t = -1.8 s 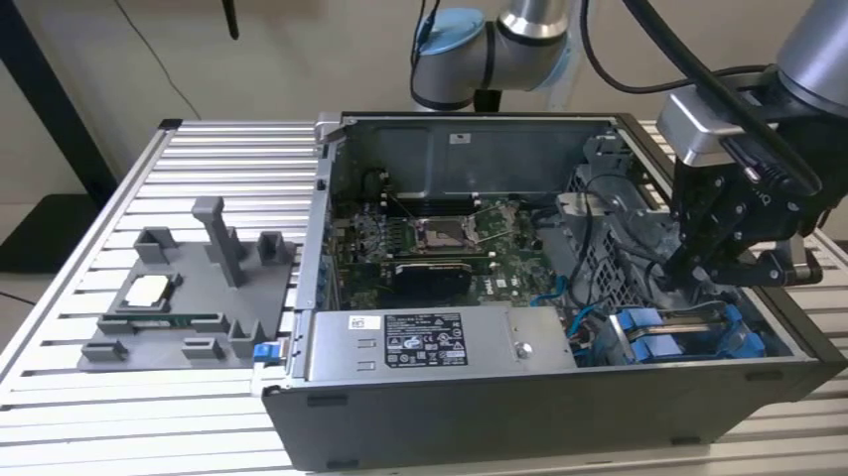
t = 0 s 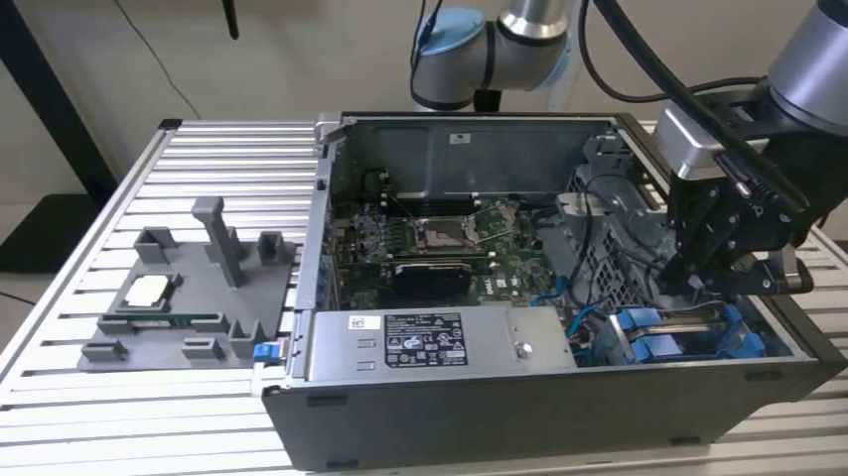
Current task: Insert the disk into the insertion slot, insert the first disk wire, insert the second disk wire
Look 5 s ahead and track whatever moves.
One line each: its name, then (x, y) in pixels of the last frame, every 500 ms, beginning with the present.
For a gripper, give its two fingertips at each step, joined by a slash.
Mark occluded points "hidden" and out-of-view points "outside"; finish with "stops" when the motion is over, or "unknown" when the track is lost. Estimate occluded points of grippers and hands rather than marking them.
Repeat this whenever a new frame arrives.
gripper: (674, 280)/(679, 290) (678, 284)/(684, 292) (686, 287)/(692, 296) (695, 292)/(701, 301) (699, 295)/(705, 304) (699, 296)/(705, 305) (704, 304)/(710, 313) stops

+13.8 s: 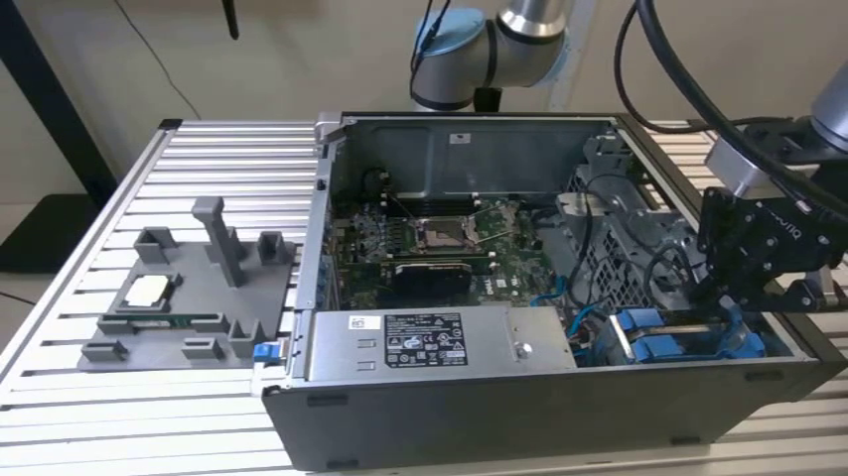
black disk wire: (664, 263) (664, 263) (664, 263) (667, 265) (675, 269) (682, 270) (687, 270) stops
gripper: (703, 304)/(709, 312) (702, 304)/(709, 312) (702, 305)/(708, 313) (701, 305)/(707, 314) (711, 285)/(722, 301) (718, 276)/(730, 292) (724, 269)/(736, 284) (725, 267)/(737, 283) (726, 267)/(739, 282) (731, 267)/(744, 282) (737, 266)/(750, 282)

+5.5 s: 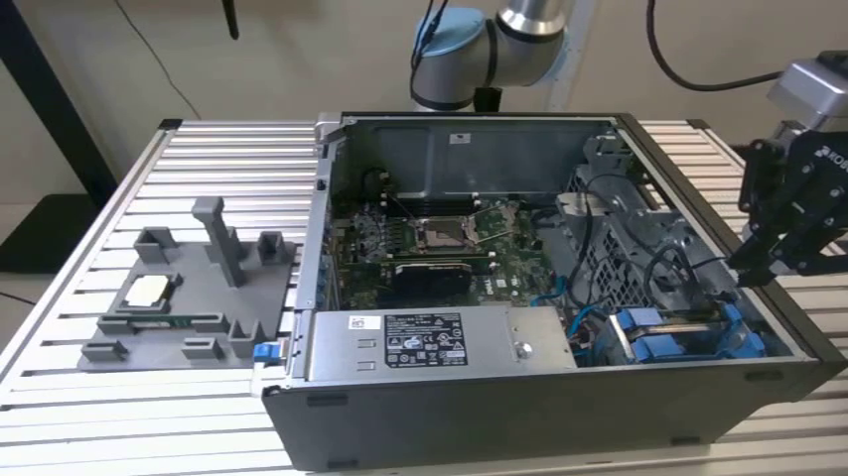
gripper: (741, 266)/(754, 282) (743, 266)/(757, 281) (745, 265)/(758, 281) (744, 265)/(756, 280) (741, 263)/(752, 278) (736, 255)/(747, 271) stops

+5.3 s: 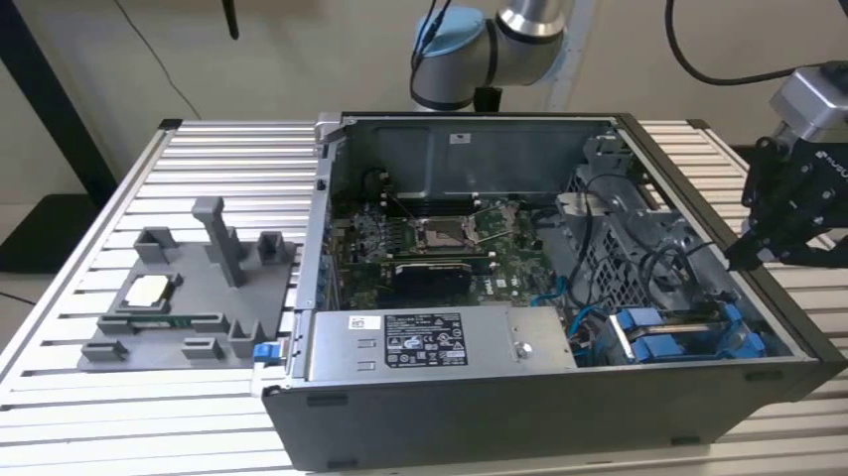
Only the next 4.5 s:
black disk wire: (684, 255) (679, 253) (674, 251) (670, 248) (664, 248) (659, 252) (655, 258) stops
gripper: (738, 258)/(742, 264) (734, 256)/(738, 262) (728, 253)/(732, 259) (722, 249)/(726, 255) (714, 246)/(718, 252) (698, 247)/(702, 253) (683, 249)/(686, 255) (675, 250)/(679, 256) stops

